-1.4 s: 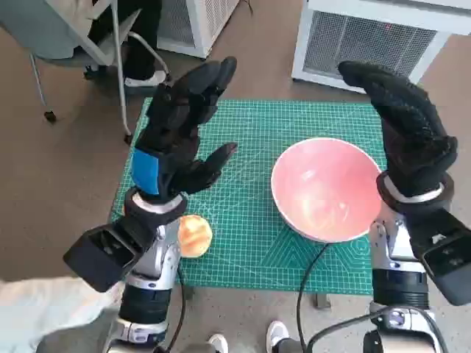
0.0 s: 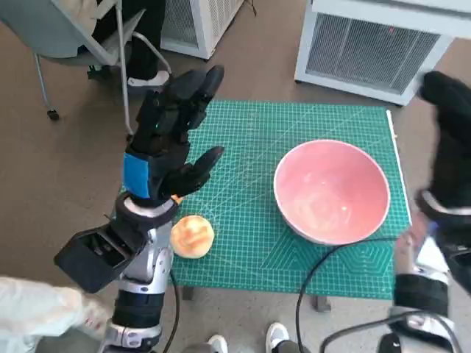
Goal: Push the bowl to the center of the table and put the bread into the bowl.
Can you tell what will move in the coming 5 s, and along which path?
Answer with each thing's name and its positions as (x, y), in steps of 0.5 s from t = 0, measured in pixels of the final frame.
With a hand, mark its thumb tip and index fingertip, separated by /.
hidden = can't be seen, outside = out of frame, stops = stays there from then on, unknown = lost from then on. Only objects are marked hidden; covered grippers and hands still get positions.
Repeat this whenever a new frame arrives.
pink bowl: (328, 190) (328, 190) (328, 190) (324, 189) (304, 181) (291, 176) (279, 173) (274, 171) stops
hand on the left: (222, 149)/(220, 68) (217, 149)/(213, 69) (212, 149)/(206, 71) (206, 149)/(198, 74) (192, 153)/(181, 81) (183, 157)/(170, 87) (174, 162)/(160, 92) (153, 181)/(143, 119) (138, 204)/(138, 147) (132, 223)/(143, 167) (145, 220)/(153, 171)
hand on the right: (470, 110)/(425, 78) (455, 129)/(416, 104) (440, 149)/(406, 129) (423, 160)/(393, 147) (399, 142)/(368, 130) (386, 125)/(355, 115) (376, 109)/(345, 100) (402, 85)/(355, 63) (414, 84)/(352, 56) (399, 104)/(332, 76) (389, 110)/(321, 84)

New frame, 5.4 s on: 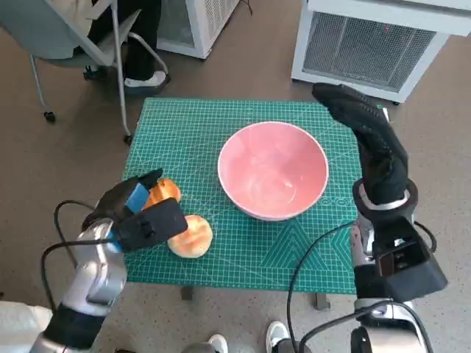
long bread roll: (152, 202) (151, 200) (169, 171) (192, 135) (221, 136) (255, 161) (274, 173) (282, 180) stops
hand on the left: (158, 213)/(162, 171) (156, 210)/(165, 173) (177, 184)/(187, 143) (203, 152)/(214, 105) (227, 153)/(247, 110) (249, 174)/(282, 143) (245, 178)/(280, 131) (215, 191)/(247, 134) (173, 227)/(201, 176) (175, 247)/(204, 199) (187, 251)/(218, 207)
hand on the right: (381, 113)/(314, 88) (383, 116)/(319, 89) (383, 117)/(319, 91) (383, 119)/(319, 92) (384, 120)/(320, 94) (384, 121)/(321, 96) (385, 123)/(323, 98) (386, 126)/(324, 101) stops

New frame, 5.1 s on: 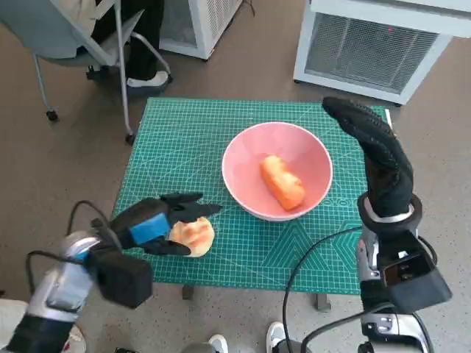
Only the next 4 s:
round bread bun: (190, 235) (187, 237) (178, 231) (179, 180) (230, 144) (248, 144) (255, 153) (258, 159) (256, 154)
hand on the left: (190, 252)/(221, 208) (191, 251)/(216, 223) (186, 244)/(204, 224) (189, 201)/(205, 180) (235, 167)/(255, 150) (253, 166)/(274, 149) (261, 173)/(282, 154) (263, 149)/(284, 106) (252, 137)/(255, 73)
hand on the right: (386, 127)/(324, 101) (387, 127)/(323, 102) (387, 127)/(323, 103) (387, 128)/(322, 104) (387, 127)/(323, 102) (391, 125)/(330, 100) (396, 123)/(338, 99) (412, 116)/(352, 87) (425, 99)/(353, 66)

